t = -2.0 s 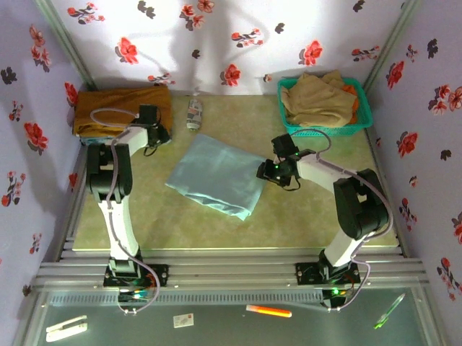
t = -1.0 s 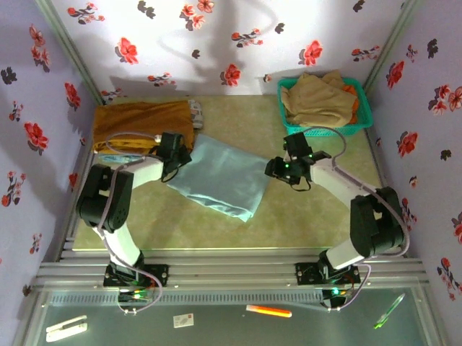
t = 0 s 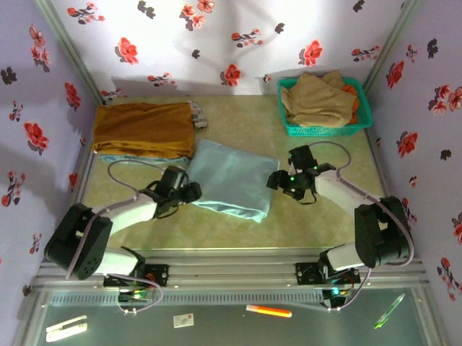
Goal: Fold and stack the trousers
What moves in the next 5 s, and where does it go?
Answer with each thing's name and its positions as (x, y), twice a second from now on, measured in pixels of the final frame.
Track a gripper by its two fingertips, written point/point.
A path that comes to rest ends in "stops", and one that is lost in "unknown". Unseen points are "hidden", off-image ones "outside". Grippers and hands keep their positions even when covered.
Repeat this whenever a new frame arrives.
light blue folded trousers: (231, 180) (243, 182) (247, 183) (245, 183) (241, 178) (239, 171) (202, 141) (166, 116) (148, 119) (145, 128) (144, 130)
robot's left gripper: (185, 194)/(198, 190) (195, 201)/(217, 197) (199, 191)/(217, 186) (204, 189)/(219, 184) (220, 185)/(221, 185) (211, 165)/(213, 165) (165, 125)/(167, 124) (132, 114)/(133, 113) (113, 118)/(115, 117) (100, 133)/(108, 125) (86, 135)/(100, 121)
robot's right gripper: (271, 186)/(285, 192) (281, 176)/(299, 184) (276, 181)/(290, 188) (275, 182)/(284, 187) (275, 184)/(278, 185) (274, 170)/(275, 171) (238, 130)/(240, 130) (202, 118)/(204, 119) (185, 120)/(187, 120) (189, 123)/(198, 130) (198, 121)/(208, 128)

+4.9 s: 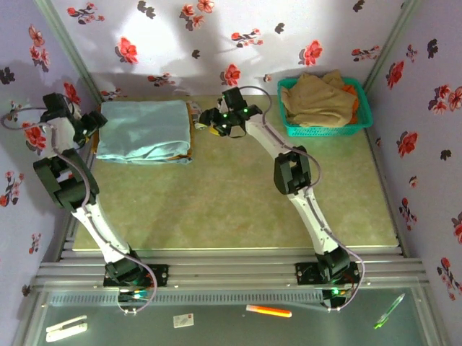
light blue folded trousers: (144, 130) (144, 130) (144, 130) (144, 130) (142, 130) (120, 121) (120, 121) (121, 119) (124, 112) stops
brown folded trousers: (144, 130) (144, 130) (144, 130) (144, 130) (141, 130) (120, 120) (120, 120) (121, 119) (123, 112) stops
folded denim jeans: (146, 138) (146, 138) (146, 138) (146, 138) (143, 136) (123, 127) (123, 127) (124, 125) (127, 119) stops
robot's left gripper: (89, 137)/(102, 123) (110, 113)/(110, 113) (133, 141)/(133, 141) (186, 147)/(188, 146) (186, 160)/(186, 160) (166, 149)/(166, 149) (121, 164)/(121, 163) (107, 153)/(107, 153) (112, 144)/(112, 144) (118, 152)/(138, 135) (118, 184)/(141, 172)
robot's right gripper: (199, 124)/(209, 131) (210, 125)/(213, 127) (236, 145)/(236, 145) (249, 145)/(262, 152) (261, 153)/(275, 160) (260, 155)/(273, 162) (258, 155)/(271, 161) (259, 148)/(273, 155) (263, 145)/(276, 153) (270, 136)/(290, 143) (308, 145)/(330, 158)

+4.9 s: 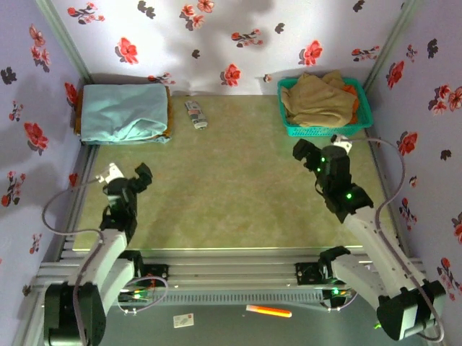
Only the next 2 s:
robot's left gripper: (117, 177)/(139, 164) (113, 167)/(139, 159) (121, 163)/(145, 158) stops
robot's right gripper: (303, 143)/(325, 156) (311, 149)/(338, 155) (310, 164)/(335, 168) (318, 161)/(342, 168) (317, 158)/(341, 165)

